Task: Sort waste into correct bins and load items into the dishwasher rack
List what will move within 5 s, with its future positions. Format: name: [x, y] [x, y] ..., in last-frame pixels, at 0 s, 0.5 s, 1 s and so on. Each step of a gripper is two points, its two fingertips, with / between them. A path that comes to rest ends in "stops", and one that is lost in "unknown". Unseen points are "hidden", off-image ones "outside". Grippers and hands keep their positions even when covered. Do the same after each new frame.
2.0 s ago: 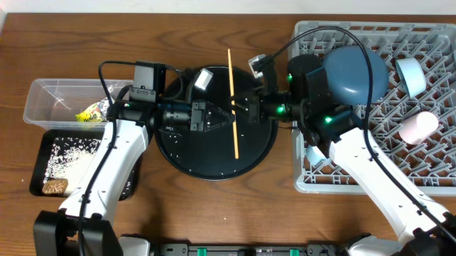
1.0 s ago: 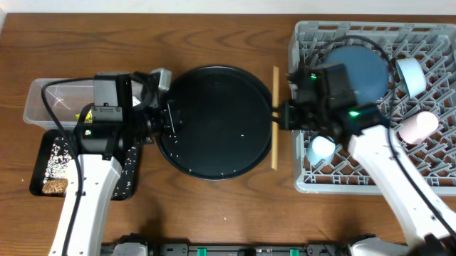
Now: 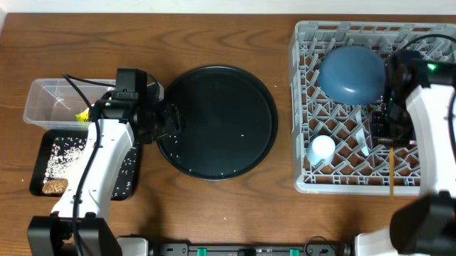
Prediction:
wooden chopstick: [391, 139] [398, 125] [400, 117] [396, 116] [382, 127] [375, 134] stops
right gripper: [388, 141]/[392, 137] [395, 127]/[399, 123] [396, 118]/[401, 115] [393, 116]/[398, 114] [379, 119]/[385, 117] [368, 117]/[376, 113] [364, 109]/[369, 103] [359, 101]/[363, 92] [358, 98]/[360, 88] stops

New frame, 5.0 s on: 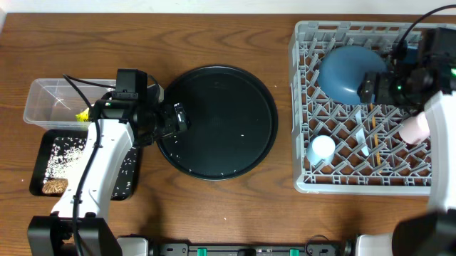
right gripper: [359, 97]/[361, 87] [376, 128]/[407, 125] [393, 159]/[453, 162] [420, 225]/[455, 235] outside [368, 195]/[431, 190] [348, 152]/[402, 148] [340, 137]/[389, 133] [328, 145]/[372, 143] stops

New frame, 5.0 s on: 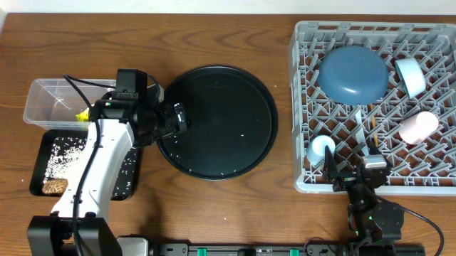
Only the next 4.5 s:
left gripper: [180, 125]/[180, 129] [180, 125]/[180, 129] [170, 128]/[173, 138] [137, 152]/[164, 158] [113, 167]/[158, 171] [124, 147]/[167, 149] [131, 144]/[172, 147] stops

